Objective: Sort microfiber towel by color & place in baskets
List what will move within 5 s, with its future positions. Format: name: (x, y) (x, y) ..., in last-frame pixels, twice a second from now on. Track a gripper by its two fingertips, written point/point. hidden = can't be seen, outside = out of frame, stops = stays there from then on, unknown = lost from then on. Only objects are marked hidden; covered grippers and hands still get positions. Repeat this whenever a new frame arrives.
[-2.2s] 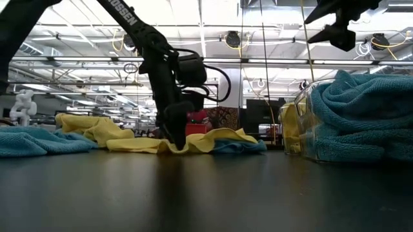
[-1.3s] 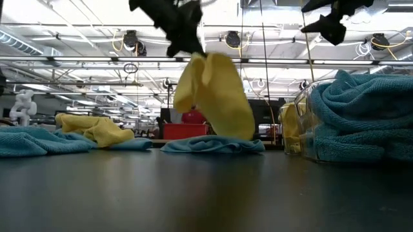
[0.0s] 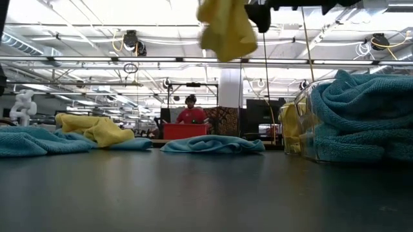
yellow microfiber towel: (227, 23) (227, 15) (246, 15) (307, 45) (348, 76) hidden hidden (323, 117) (319, 117) (310, 116) (310, 116)
clear basket of yellow towels: (318, 128) (318, 128) (318, 128) (318, 128) (318, 128) (318, 128) (318, 128) (313, 128) (314, 128) (307, 128) (307, 128)
robot's right gripper: outside/(231, 15) outside outside (289, 35)/(289, 35) (345, 76)/(345, 76) (358, 110)/(358, 110) (358, 126)/(358, 126) (353, 147)/(353, 147) (359, 146)/(363, 144) (340, 113)/(353, 113) (325, 80)/(340, 86)

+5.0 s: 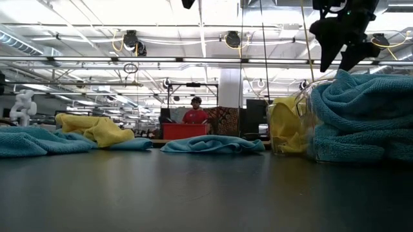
robot's left gripper: outside outside outside outside (217, 1)/outside outside (176, 4)/outside (127, 2)/outside outside outside outside
robot's right gripper: (325, 80)/(340, 86) (328, 92)/(331, 93) (339, 133)/(339, 133) (344, 138)/(344, 138) (330, 123)/(331, 122) (315, 78)/(323, 83) (309, 11)/(307, 30) outside/(306, 17) outside/(306, 6) outside outside

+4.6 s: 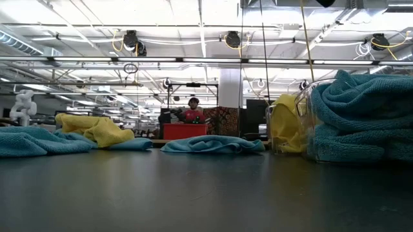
teal microfiber towel: hidden hidden hidden hidden (3, 140) (101, 86) (219, 32) (279, 19) (352, 29) (357, 45) (362, 60)
robot's left gripper: outside outside outside outside outside (103, 86)/(103, 85) (234, 13)/(235, 12) outside outside (336, 86)/(337, 84) (336, 88)/(343, 79)
robot's right gripper: outside outside outside outside outside outside outside outside outside outside/(371, 14) (359, 52)/(348, 68)

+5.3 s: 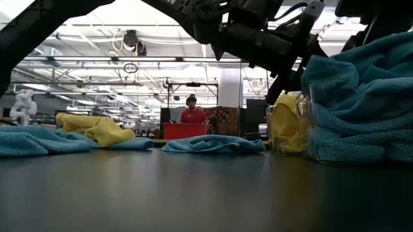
teal microfiber towel: (365, 70) (366, 69) (371, 69) (387, 75) (380, 76) (371, 75) (369, 75) (379, 86) (386, 98) (385, 91) (383, 80)
robot's left gripper: (337, 88)/(346, 76) (344, 70)/(356, 51) (332, 51)/(343, 30) (334, 37)/(344, 14) (326, 22)/outside (318, 12)/outside (296, 22)/outside (247, 62)/(252, 48) (243, 64)/(248, 51) (240, 60)/(244, 49) (214, 45)/(216, 37)
robot's right gripper: (367, 60)/(352, 79) (371, 88)/(370, 88) outside outside outside outside (356, 49)/(346, 60) (372, 103)/(363, 106) (385, 154)/(378, 154) (393, 115)/(385, 119) (369, 48)/(360, 59)

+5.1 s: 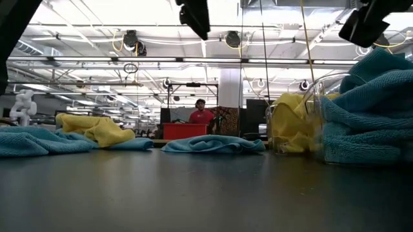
teal microfiber towel: (34, 142) (34, 142) (34, 142) (34, 142) (34, 142) (34, 142) (54, 135) (95, 119) (159, 83) (233, 38) (274, 16)
robot's left gripper: (205, 41)/(207, 33) (172, 54)/(171, 48) (123, 78)/(122, 75) (59, 101)/(57, 100) (31, 133)/(29, 132) (21, 143)/(23, 144) (26, 159)/(29, 159) (87, 145)/(88, 145) (183, 65)/(183, 64) (253, 17)/(253, 15) outside
robot's right gripper: (369, 36)/(356, 52) outside/(342, 28) outside/(342, 26) outside/(343, 26) outside/(348, 26) outside/(348, 26) outside/(342, 19) outside/(343, 19) outside/(335, 10) outside/(311, 2) outside/(303, 17)

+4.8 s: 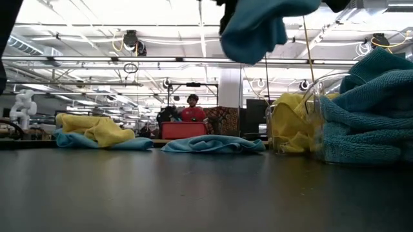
teal microfiber towel: (382, 77) (382, 77) (382, 77) (382, 78) (384, 80) (386, 81) (387, 82) (387, 82) (387, 82) (389, 86) (392, 92)
teal microfiber towel: (265, 23) (281, 10) (290, 6) (321, 12) hidden hidden hidden hidden hidden hidden hidden
robot's left gripper: outside outside outside outside outside (295, 7)/outside (293, 9)/outside (293, 11)/outside (293, 10)/outside (292, 12)/outside (288, 20)/outside
robot's right gripper: outside/(308, 8) outside/(296, 21) outside/(297, 2) (354, 8)/(353, 8) outside outside outside outside outside outside outside

